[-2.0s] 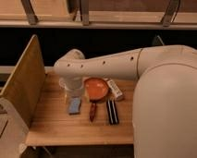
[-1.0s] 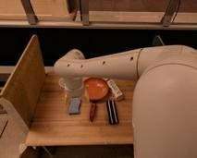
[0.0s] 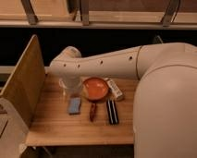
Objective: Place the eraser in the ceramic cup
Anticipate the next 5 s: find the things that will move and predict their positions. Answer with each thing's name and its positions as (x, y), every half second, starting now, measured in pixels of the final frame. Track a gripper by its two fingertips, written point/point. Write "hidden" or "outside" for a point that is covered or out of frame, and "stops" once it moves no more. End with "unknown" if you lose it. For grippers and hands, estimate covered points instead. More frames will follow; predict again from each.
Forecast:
robot's right gripper: (68, 101)/(87, 97) (74, 90)/(92, 82) (77, 91)/(94, 83) (98, 99)/(116, 96) (99, 102)/(117, 100) (103, 102)/(121, 101) (108, 105)/(125, 104) (108, 104)/(124, 104) (105, 106)/(120, 105) (104, 108)/(120, 107) (109, 109)/(118, 108)

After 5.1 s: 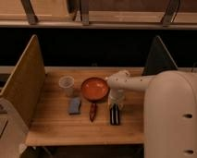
black eraser with white stripes: (115, 113) (120, 113) (131, 101) (129, 96) (122, 83) (103, 74) (92, 76) (78, 66) (65, 66) (63, 66) (61, 70)
robot's right gripper: (111, 109)/(117, 109) (119, 108)/(120, 108) (134, 95)/(135, 95) (132, 91)/(133, 91) (125, 77)/(127, 77) (100, 69)/(102, 68) (93, 71)/(94, 70) (76, 61)/(77, 61) (61, 61)/(62, 60) (60, 62)/(61, 61) (58, 65)/(59, 64)

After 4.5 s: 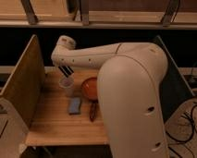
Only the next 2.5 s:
black eraser with white stripes: (63, 66) (61, 70) (60, 73) (60, 76) stops
robot's right gripper: (60, 62)/(61, 61) (58, 65)/(59, 64) (58, 69)/(59, 68) (58, 72)/(60, 71) (56, 73)/(60, 70) (52, 77)/(65, 67)

